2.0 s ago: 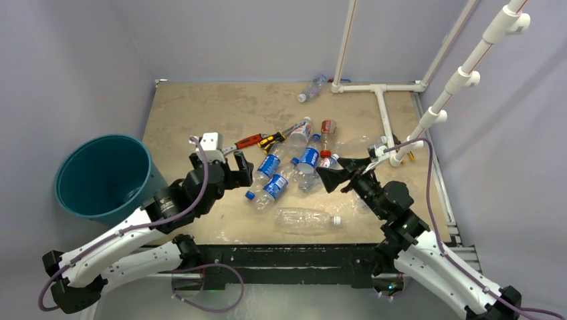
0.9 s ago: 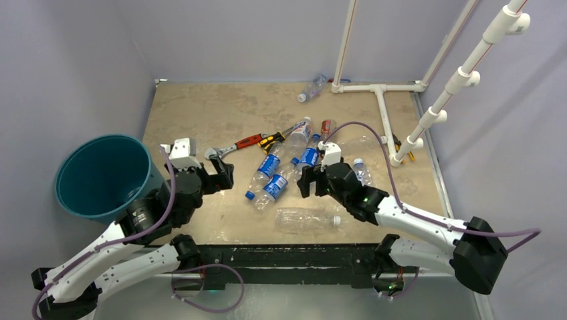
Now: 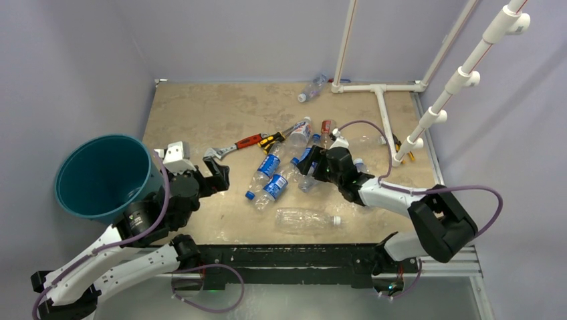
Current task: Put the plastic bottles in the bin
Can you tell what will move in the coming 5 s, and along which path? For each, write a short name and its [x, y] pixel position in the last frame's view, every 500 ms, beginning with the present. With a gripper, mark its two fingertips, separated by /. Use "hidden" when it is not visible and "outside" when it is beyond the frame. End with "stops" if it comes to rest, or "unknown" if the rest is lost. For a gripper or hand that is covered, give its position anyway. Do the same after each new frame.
blue-label bottle with blue cap: [308, 158] [308, 156] [310, 142] [297, 152] [291, 164] [290, 172] [293, 177] [294, 178] [293, 180] [283, 170] [252, 139]
robot's left gripper: [199, 172]/[227, 167] [200, 172]/[228, 167] [206, 168]/[234, 164] [230, 150]/[256, 154] [247, 136]/[266, 153] [265, 135]/[282, 156] [265, 133]/[280, 155] [287, 144]/[294, 156] [289, 146]/[292, 153] [278, 134]/[283, 141] [201, 82]/[213, 82]
robot's right gripper: [298, 164]/[316, 169] [300, 166]/[313, 170] [304, 156]/[317, 157] [298, 176]/[305, 165] [298, 190]/[301, 175] [297, 196]/[298, 180] [303, 201]/[302, 184] [302, 203]/[302, 185] [302, 204]/[302, 186] [300, 202]/[302, 174] [303, 196]/[311, 173]

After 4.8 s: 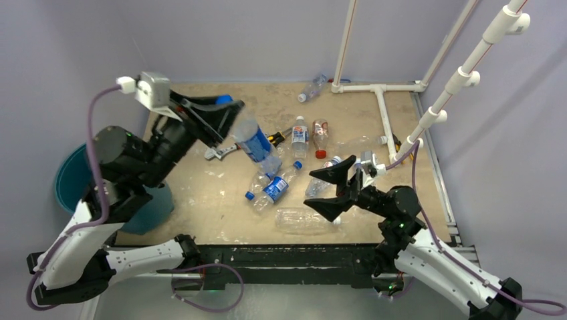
blue-label bottle with blue cap: [252, 139] hidden hidden hidden hidden hidden hidden hidden [111, 159] [109, 181] [108, 200]
robot's left gripper: [235, 96]/[244, 100] [171, 89]/[184, 88] [105, 93]/[119, 87] [111, 79]/[127, 76] [155, 48]/[171, 48] [137, 69]/[151, 67] [85, 103]/[100, 99] [94, 101]/[109, 96] [90, 127]/[114, 118] [87, 109]/[134, 93] [133, 129]/[170, 122]
robot's right gripper: [304, 199]/[309, 172] [302, 195]/[312, 174] [301, 195]/[311, 175] [302, 195]/[311, 174] [301, 196]/[310, 175] [301, 198]/[309, 176] [296, 201]/[303, 182] stops

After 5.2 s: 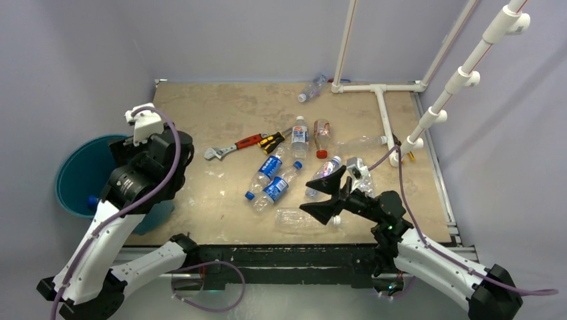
teal bin: [112, 183] [112, 183] [112, 183] [116, 186] [147, 142] [186, 94] [209, 86] [221, 86] [227, 86] stops
blue-label bottle with blue cap: [108, 200] [108, 200] [108, 200] [110, 203] [143, 158] [180, 104] [203, 92] [214, 90] [220, 88] [221, 88] hidden
robot's left gripper: [124, 153]/[158, 142] [135, 158]/[163, 150] [141, 157]/[157, 152] [150, 152]/[152, 152] [167, 113]/[169, 112] [222, 75]/[224, 76] [246, 72]/[247, 73] [256, 75]/[257, 76] [260, 77]/[268, 82] [248, 67]/[271, 77] [214, 101]/[247, 102]
robot's right gripper: [300, 204]/[306, 183] [302, 206]/[307, 184] [304, 206]/[308, 184] [304, 207]/[309, 185] [302, 207]/[308, 186] [301, 206]/[309, 186] [298, 206]/[307, 188] [298, 205]/[307, 188] [298, 205]/[307, 188] [298, 203]/[307, 186] [301, 188]/[316, 181]

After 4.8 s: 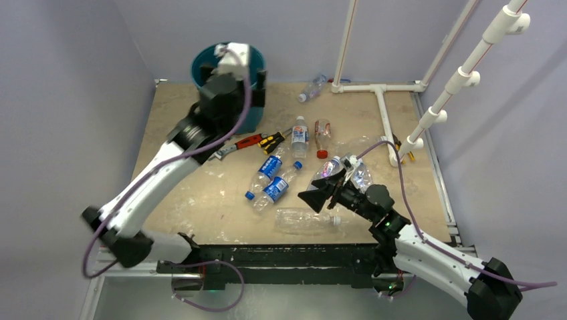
large clear unlabelled bottle: [307, 220] [307, 220] [307, 220] [307, 220] [307, 220] [306, 216] [305, 205] [304, 194] [303, 192] [296, 192] [294, 192]
robot's left gripper: [224, 78]/[259, 81] [245, 152]/[271, 159] [289, 202]/[305, 228] [299, 205]/[305, 234] [302, 208]/[304, 236] [305, 215]/[307, 233] [307, 202]/[312, 216] [296, 187]/[305, 201] [301, 187]/[310, 201] [293, 189]/[302, 202] [295, 189]/[303, 202]
robot's right gripper: [299, 193]/[311, 182] [307, 183]/[326, 180] [326, 179]/[341, 177] [328, 182]/[343, 181] [327, 183]/[342, 181] [327, 183]/[342, 180] [336, 167]/[352, 161] [335, 161]/[350, 146] [307, 155]/[321, 141] [300, 165]/[311, 146] [295, 163]/[303, 143]

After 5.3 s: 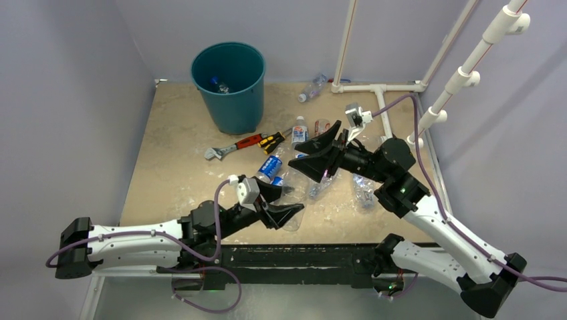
large clear unlabelled bottle: [294, 193] [292, 194] [295, 174] [292, 113] [261, 79] [235, 57] hidden hidden hidden hidden hidden
robot's left gripper: [295, 189]/[303, 203] [293, 190]/[300, 204] [277, 184]/[291, 208] [240, 181]/[253, 199] [230, 179]/[247, 190] [202, 177]/[221, 178] [197, 177]/[217, 178] [194, 175]/[215, 174] [242, 177]/[268, 184] [247, 189]/[273, 195] [243, 194]/[266, 198]
robot's right gripper: [289, 160]/[295, 146] [290, 163]/[292, 157] [298, 149]/[300, 141] [312, 87]/[317, 81] [264, 24]/[273, 20] [230, 33]/[238, 29] [221, 62]/[234, 56] [228, 64]/[249, 53] [286, 151]/[302, 139] [318, 172]/[333, 176] [318, 178]/[331, 184]

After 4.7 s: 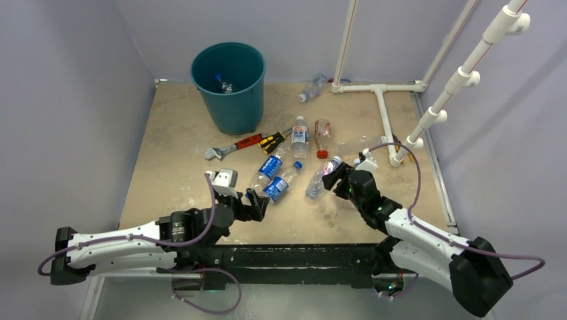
clear bottle with purple label: [323, 177] [321, 177] [319, 176] [304, 178] [298, 202] [299, 203] [297, 200] [269, 143] [242, 86] [221, 65] [226, 78]
robot's left gripper: [244, 192]/[268, 197] [243, 195]/[266, 198] [244, 197]/[267, 201] [246, 187]/[270, 193] [274, 169]/[292, 188] [289, 172]/[297, 185] [296, 178]/[301, 186] [279, 134]/[288, 140] [229, 34]/[241, 34] [198, 34]/[208, 31] [217, 57]/[229, 55]
robot's right gripper: [323, 176]/[337, 182] [317, 179]/[329, 184] [317, 178]/[324, 182] [308, 182]/[311, 181] [301, 209]/[301, 205] [301, 210]/[302, 205] [302, 212]/[303, 207] [306, 214]/[310, 191] [306, 203]/[317, 190] stops

